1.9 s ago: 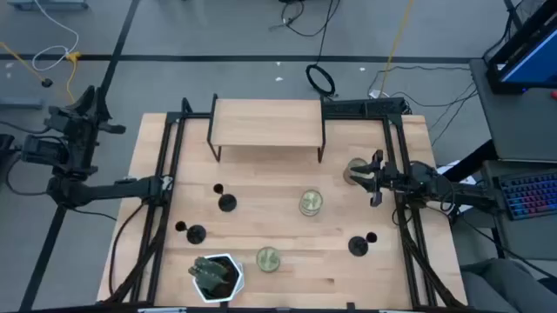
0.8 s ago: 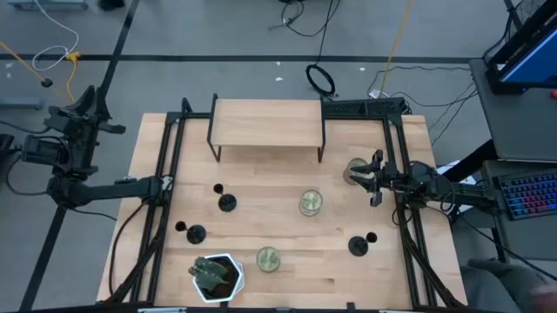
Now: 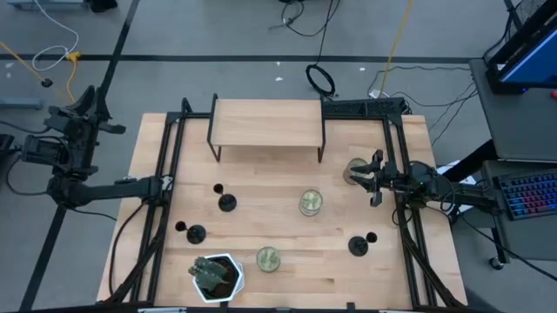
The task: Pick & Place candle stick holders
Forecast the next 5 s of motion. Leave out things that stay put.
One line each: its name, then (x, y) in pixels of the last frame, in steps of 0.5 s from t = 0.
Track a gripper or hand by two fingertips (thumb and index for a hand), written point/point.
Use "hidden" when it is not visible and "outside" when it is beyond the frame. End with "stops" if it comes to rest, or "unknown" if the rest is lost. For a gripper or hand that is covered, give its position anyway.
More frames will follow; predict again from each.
robot's left gripper: (93, 84)/(100, 86) (93, 84)/(100, 86) (93, 84)/(100, 86) (93, 84)/(100, 86) (93, 84)/(100, 86) (93, 84)/(100, 86) (93, 84)/(100, 86) (93, 84)/(100, 86) (93, 84)/(100, 86) (159, 118)/(163, 122) (195, 152)/(196, 158)
robot's right gripper: (350, 178)/(350, 172) (350, 178)/(350, 172) (350, 178)/(350, 172) (350, 178)/(350, 172) (350, 178)/(350, 172) (350, 178)/(350, 172) (350, 178)/(350, 172) (350, 178)/(350, 172) (350, 177)/(351, 171) (357, 170)/(357, 163) (366, 205)/(362, 198)

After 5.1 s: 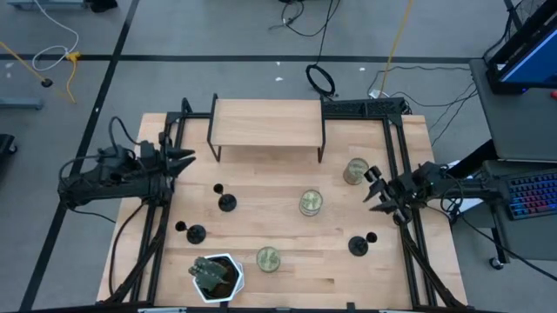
black candlestick holder: (362, 243) (362, 243) (362, 243) (355, 232) (348, 221) (340, 201) (324, 147) (311, 104) stops
robot's right gripper: (368, 211)/(363, 204) (378, 240)/(364, 228) (374, 249)/(359, 237) (364, 250)/(351, 239) (352, 241)/(352, 240) (337, 199)/(337, 198) (310, 119)/(310, 119) (299, 89)/(299, 89) (302, 85)/(302, 85) (301, 85)/(301, 85) (300, 91)/(305, 86)

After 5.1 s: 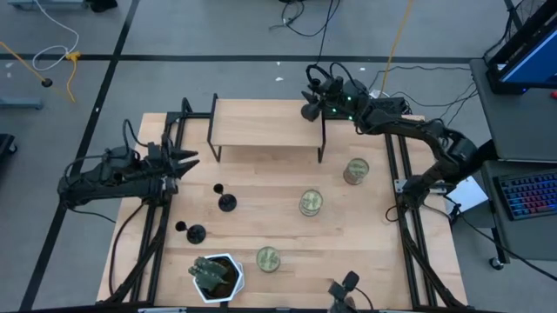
black candlestick holder: (225, 198) (225, 198) (225, 198) (225, 198) (225, 198) (226, 198) (235, 192) (251, 162) (267, 118) (266, 99) (268, 103)
robot's left gripper: (199, 154)/(200, 161) (220, 171)/(219, 184) (225, 179)/(224, 192) (226, 182)/(226, 195) (227, 191)/(228, 203) (229, 194)/(229, 199) (241, 191)/(241, 192) (260, 159)/(260, 160) (275, 106)/(275, 107) (268, 91)/(268, 91) (270, 94)/(270, 94)
robot's right gripper: (302, 91)/(307, 86) (308, 109)/(314, 99) (317, 124)/(322, 114) (316, 133)/(321, 124) (315, 137)/(319, 127) stops

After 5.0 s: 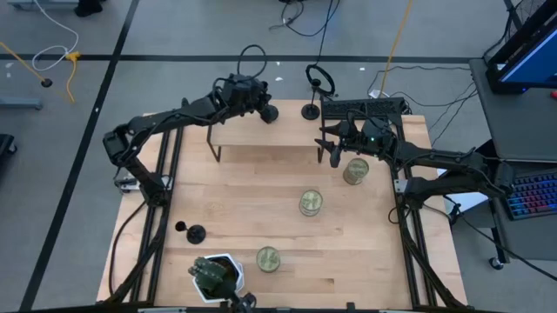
robot's left gripper: (270, 94)/(270, 94) (269, 93)/(270, 94) (266, 93)/(272, 99) (241, 113)/(246, 123) (201, 161)/(203, 172) (185, 203)/(185, 213) (180, 215)/(179, 225) (190, 224)/(187, 235) (197, 229)/(195, 237) (189, 234)/(188, 238) (184, 245)/(183, 249)
robot's right gripper: (315, 137)/(319, 128) (315, 138)/(319, 128) (315, 138)/(319, 128) (316, 141)/(320, 131) (316, 141)/(320, 131) (315, 142)/(319, 133) (313, 150)/(316, 140) stops

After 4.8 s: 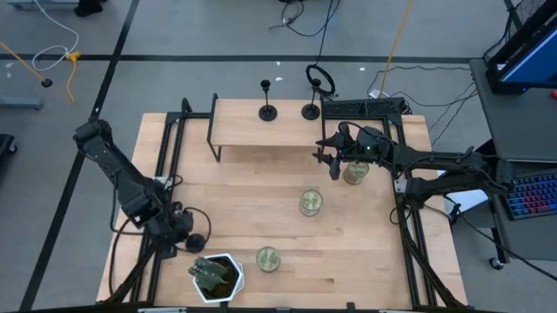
black candlestick holder: (190, 241) (188, 243) (200, 222) (212, 201) (224, 167) (230, 117) (226, 104) stops
purple and blue packet: hidden hidden hidden hidden hidden hidden hidden hidden (300, 47) (412, 72) (516, 107)
human hand: outside outside outside outside outside outside outside outside (300, 44)/(305, 50) (407, 70)/(410, 76) (498, 99)/(499, 109)
robot's left gripper: (184, 238)/(184, 242) (192, 241)/(191, 246) (195, 242)/(194, 243) (211, 227)/(211, 228) (229, 169)/(229, 170) (231, 113)/(232, 114) (227, 102)/(228, 103) stops

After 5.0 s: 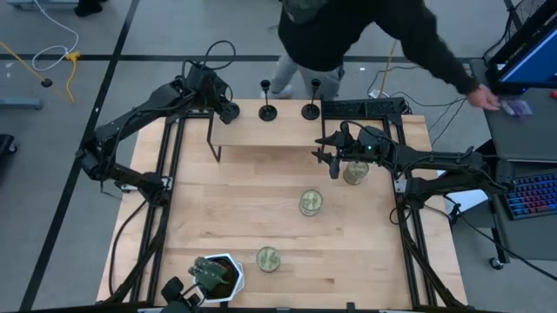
green glass candle holder: (311, 203) (311, 203) (311, 203) (311, 203) (311, 203) (314, 203) (309, 196) (303, 166) (307, 135) (308, 133) (309, 131)
human hand: (498, 99)/(499, 109) (366, 63)/(363, 68) (316, 50)/(312, 57) outside outside outside outside outside outside outside outside
robot's left gripper: (228, 100)/(229, 101) (226, 102)/(228, 104) (222, 97)/(226, 101) (224, 123)/(225, 130) (240, 164)/(241, 172) (241, 176)/(243, 182) stops
robot's right gripper: (312, 150)/(315, 140) (312, 150)/(315, 140) (312, 151)/(315, 140) (311, 166)/(312, 155) (313, 195)/(315, 185) (314, 192)/(315, 186) (313, 186)/(313, 186) (301, 148)/(301, 148) (317, 117)/(317, 117) stops

